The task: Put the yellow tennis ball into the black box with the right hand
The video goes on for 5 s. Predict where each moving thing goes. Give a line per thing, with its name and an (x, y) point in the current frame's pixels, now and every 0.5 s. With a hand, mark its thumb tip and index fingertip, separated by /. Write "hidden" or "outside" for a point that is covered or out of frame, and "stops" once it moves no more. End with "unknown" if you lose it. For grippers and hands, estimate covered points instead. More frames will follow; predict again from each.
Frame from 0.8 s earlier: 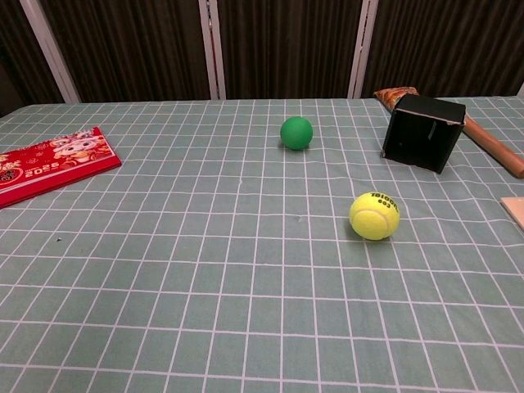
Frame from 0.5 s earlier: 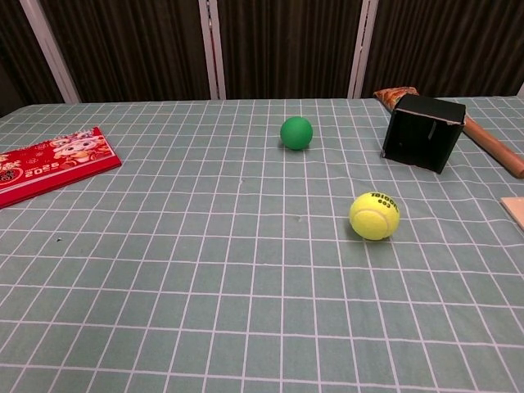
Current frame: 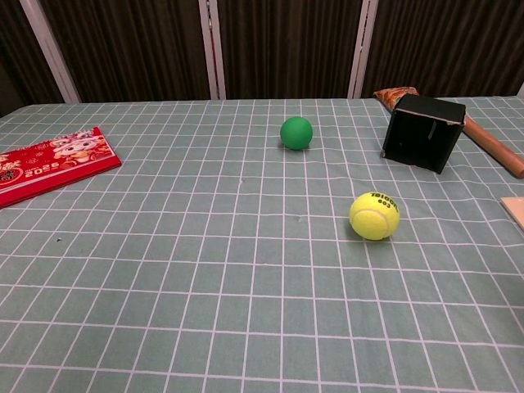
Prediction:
yellow tennis ball: (374, 216) (374, 216) (374, 216) (374, 216) (374, 216) (380, 210) (388, 188) (390, 180) (392, 171) (394, 162) (394, 159)
black and silver five-fingered robot hand: outside outside (394, 291)/(382, 290) (365, 283)/(356, 285) (349, 272)/(338, 271) (355, 258)/(341, 256) (369, 233)/(352, 226) (375, 220)/(355, 205) (385, 210)/(365, 193) (390, 196)/(370, 181) (385, 186)/(365, 172)

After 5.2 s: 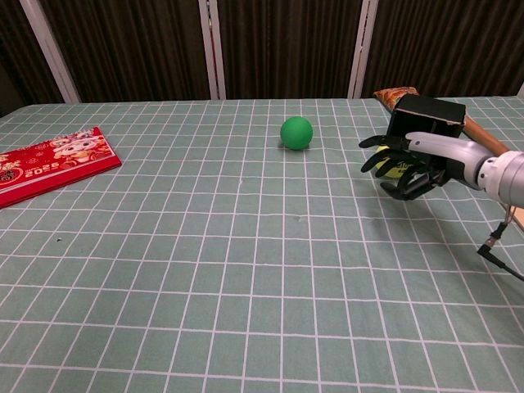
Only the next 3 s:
yellow tennis ball: (395, 159) (403, 151) (415, 144) (414, 138) stops
black and silver five-fingered robot hand: (382, 184)/(363, 171) (380, 179)/(364, 151) (392, 188)/(375, 158) (397, 177)/(374, 143) (405, 180)/(377, 141) (422, 196)/(387, 144) outside

